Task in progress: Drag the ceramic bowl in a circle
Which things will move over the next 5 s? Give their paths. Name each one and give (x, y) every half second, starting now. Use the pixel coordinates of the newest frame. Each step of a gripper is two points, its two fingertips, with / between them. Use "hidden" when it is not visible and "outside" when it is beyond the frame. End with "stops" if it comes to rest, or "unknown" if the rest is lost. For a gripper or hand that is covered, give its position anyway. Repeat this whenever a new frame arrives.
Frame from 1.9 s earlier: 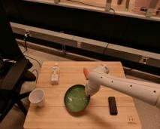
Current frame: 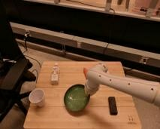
green ceramic bowl: (77, 98) (76, 98) (72, 95) (67, 102) (68, 110) (68, 104) (68, 102) (72, 100) (73, 97) (75, 94) (78, 92)
robot's right gripper: (90, 95)/(88, 95) (89, 95)/(88, 95) (85, 90)/(84, 90) (79, 92)/(78, 93) (80, 104)/(79, 104) (81, 99)/(80, 99) (80, 96)/(79, 96) (85, 94)/(84, 94) (86, 93)/(85, 93) (88, 91)/(87, 91) (91, 90)/(90, 90)

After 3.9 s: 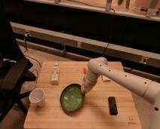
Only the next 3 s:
green ceramic bowl: (72, 98) (75, 94) (77, 93) (79, 92) stops
robot's right gripper: (85, 93)/(84, 93) (88, 91)/(87, 91) (90, 90)/(89, 90) (91, 89)/(90, 89) stops

